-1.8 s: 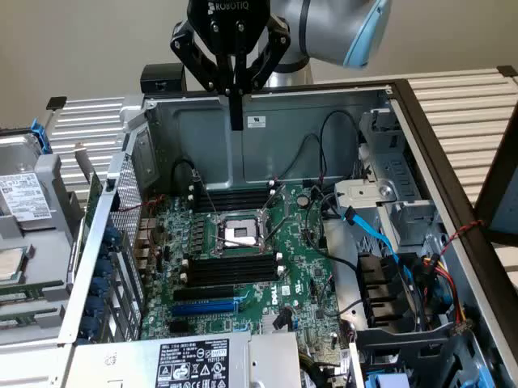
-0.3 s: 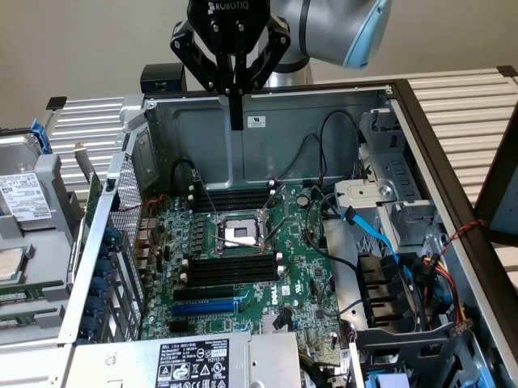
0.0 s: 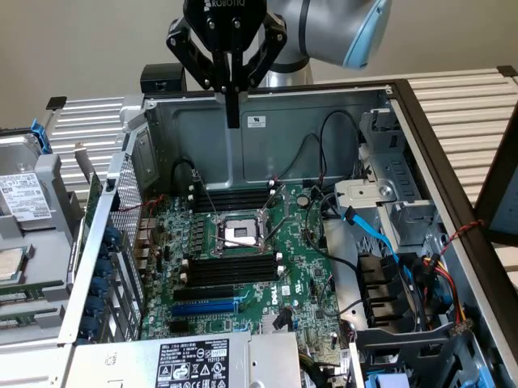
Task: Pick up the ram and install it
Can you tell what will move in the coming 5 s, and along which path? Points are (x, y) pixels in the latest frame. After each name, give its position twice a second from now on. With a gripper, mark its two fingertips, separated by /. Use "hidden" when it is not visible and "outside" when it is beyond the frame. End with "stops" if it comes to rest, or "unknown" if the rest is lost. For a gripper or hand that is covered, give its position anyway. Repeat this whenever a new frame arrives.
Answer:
black Robotiq gripper: (230, 128)/(237, 128) (215, 129)/(222, 129) (197, 131)/(204, 131) (178, 133)/(185, 133) (156, 135)/(164, 135) (136, 137)/(143, 137) (120, 137)/(128, 137) (105, 138)/(113, 137) (89, 139)/(98, 138) (69, 142)/(80, 142) (49, 146)/(62, 145)

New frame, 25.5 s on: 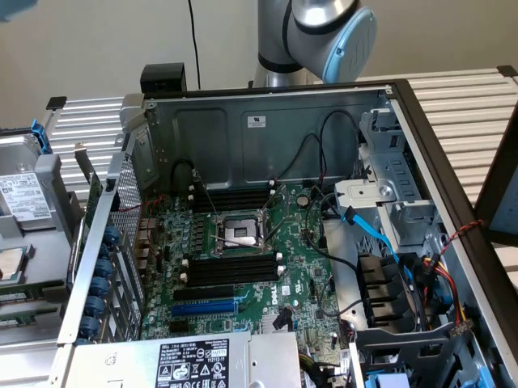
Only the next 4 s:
black Robotiq gripper: outside outside outside (4, 310)/(10, 293) (8, 316)/(13, 299) (11, 320)/(16, 304) (11, 321)/(16, 307) (13, 319)/(16, 313) (15, 321)/(17, 316)

